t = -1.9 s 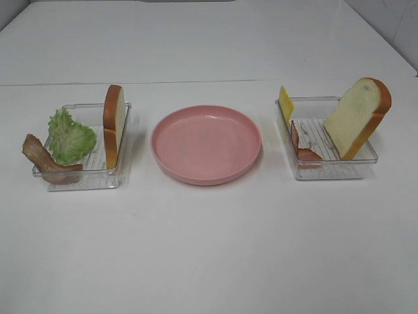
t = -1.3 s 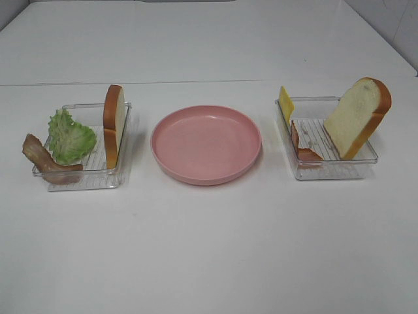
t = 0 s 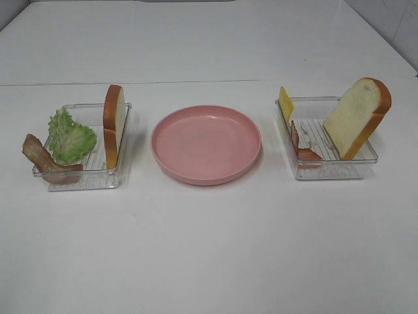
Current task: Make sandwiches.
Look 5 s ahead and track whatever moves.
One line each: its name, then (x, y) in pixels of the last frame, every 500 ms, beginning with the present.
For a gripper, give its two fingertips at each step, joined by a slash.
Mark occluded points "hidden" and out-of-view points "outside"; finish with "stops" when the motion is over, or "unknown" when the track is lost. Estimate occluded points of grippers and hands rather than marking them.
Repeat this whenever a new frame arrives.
white bread slice: (114, 127) (114, 127) (114, 127) (114, 127) (114, 127) (114, 127) (114, 127) (114, 128) (114, 128) (121, 109) (157, 59)
left gripper: outside outside outside outside outside (24, 73)/(74, 68) (78, 95)/(128, 97) (99, 114)/(138, 118) (110, 110)/(127, 113) (110, 84)/(128, 89) (136, 31)/(157, 34)

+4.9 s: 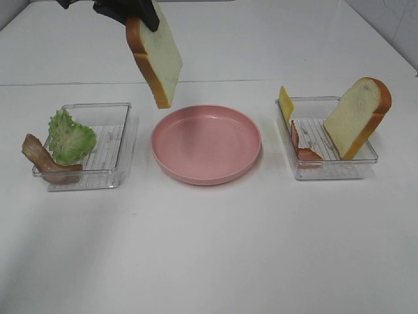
white bread slice: (154, 56) (177, 81) (200, 106) (220, 129) (214, 134) (208, 138) (205, 144) stops
left gripper: (133, 27)/(154, 30) (155, 57)/(174, 57) (177, 87)/(194, 83) (196, 116)/(213, 108) (184, 125)/(221, 106) (172, 131)/(208, 117) (145, 107)/(185, 102) (98, 99)/(143, 97) (48, 95)/(97, 94) (3, 92)/(55, 92) (20, 110)/(62, 111)

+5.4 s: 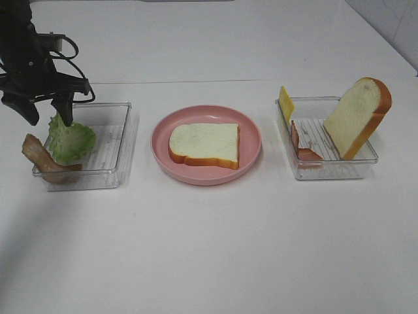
green lettuce leaf: (71, 137) (71, 137) (71, 137) (71, 138) (73, 136) (94, 125) (153, 101) (212, 77) (245, 101) (235, 127) (219, 134)
left gripper: (34, 125)/(68, 126) (38, 127)/(71, 128) (41, 130)/(68, 131) (48, 130)/(62, 130) (54, 127)/(58, 126) (76, 112)/(80, 111) (138, 89)/(142, 87) (201, 66)/(205, 62) (237, 90)/(241, 86) (216, 119)/(220, 115) (195, 127)/(200, 124)

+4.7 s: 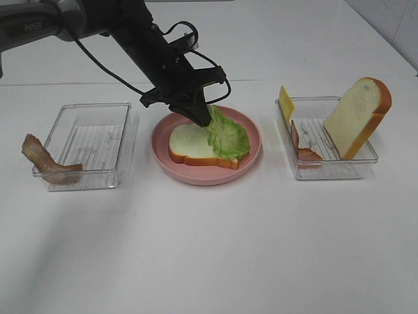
green lettuce leaf: (227, 133) (215, 134) (208, 137) stops
left gripper: (204, 126)/(208, 124) (191, 127)/(196, 125) (159, 110)/(188, 110) (100, 87)/(144, 86) (33, 64)/(84, 61) (15, 82)/(66, 78) (15, 115)/(63, 112) (14, 148)/(59, 145) (22, 156)/(57, 154) (31, 158)/(54, 157) (37, 159)/(45, 158)

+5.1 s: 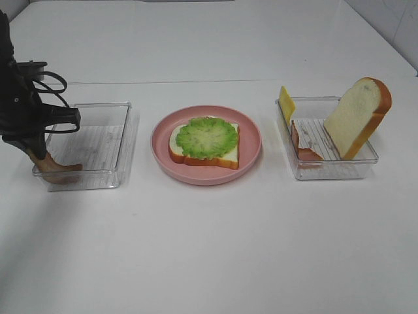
brown bacon strip: (49, 164) (49, 164) (49, 164) (49, 164) (49, 164) (49, 164) (53, 153) (82, 121) (152, 85) (217, 91) (224, 113)
left gripper: (39, 159)/(42, 158) (35, 158)/(47, 158) (32, 158)/(50, 158) (29, 162)/(51, 160) (27, 163)/(50, 161) (29, 158)/(46, 157) (39, 146)/(43, 145) (70, 115)/(74, 113) (149, 79)/(153, 75) (214, 86)/(217, 80) (218, 109)/(222, 103)

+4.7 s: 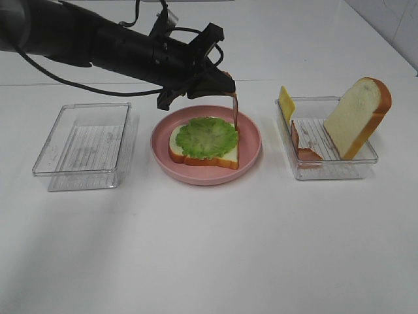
brown bacon strip: (234, 99) (219, 121) (207, 135) (204, 138) stops
left gripper: (231, 94)/(235, 88) (211, 116)/(216, 111) (178, 113)/(201, 105) (119, 86)/(162, 78) outside outside outside outside outside outside outside
right gripper: outside outside outside outside outside outside outside outside outside (368, 116)/(417, 124) (335, 106)/(377, 110)

